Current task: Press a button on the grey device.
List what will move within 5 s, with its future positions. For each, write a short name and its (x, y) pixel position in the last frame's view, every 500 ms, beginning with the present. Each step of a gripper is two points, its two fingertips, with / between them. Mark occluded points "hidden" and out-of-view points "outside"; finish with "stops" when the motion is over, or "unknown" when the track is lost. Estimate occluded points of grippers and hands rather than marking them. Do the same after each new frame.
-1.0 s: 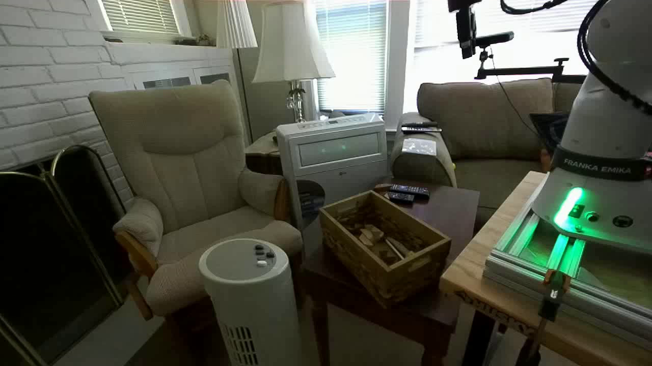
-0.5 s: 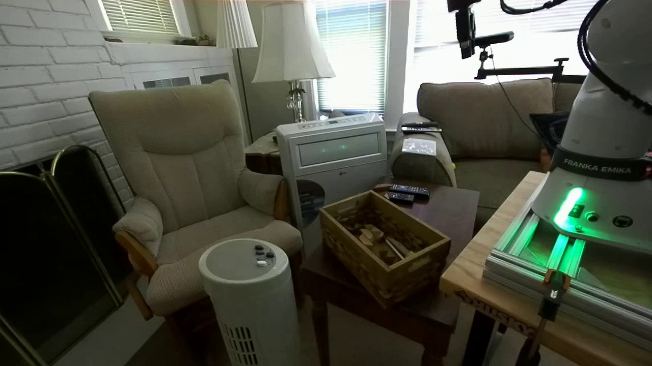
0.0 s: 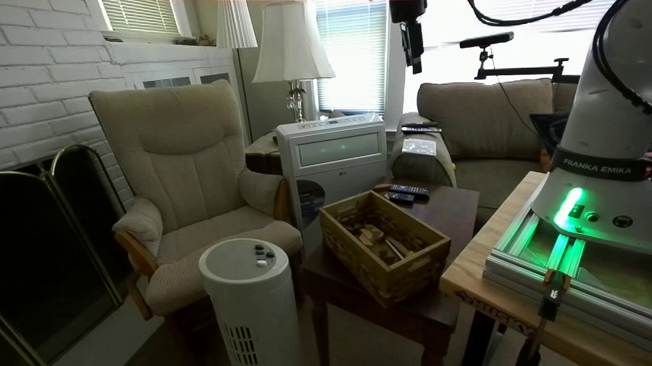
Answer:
gripper: (411, 66)/(417, 73) (360, 80)/(374, 88) (335, 87)/(355, 93) (334, 87)/(354, 93) (323, 97)/(347, 105) (296, 116)/(319, 128) (260, 155)/(282, 171) (256, 200)/(267, 209) (252, 218)/(256, 221) stops

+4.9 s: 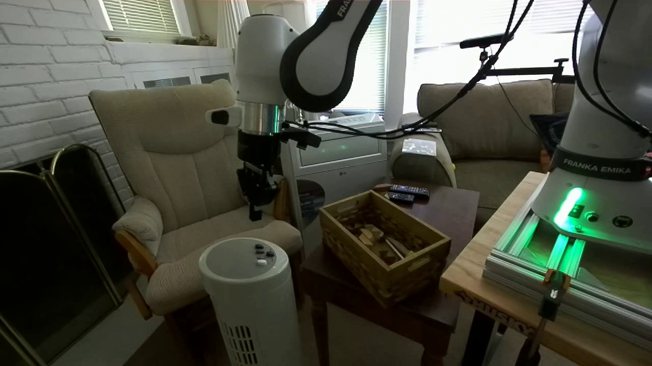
gripper: (255, 219)/(255, 220) (262, 227)/(262, 228) (261, 236)/(261, 237) (261, 239)/(261, 239) (263, 242)/(263, 242) (262, 244)/(262, 245) (257, 244)/(258, 244) (251, 247)/(251, 247) (262, 240)/(262, 240) (278, 207)/(279, 208) (293, 175)/(300, 182)

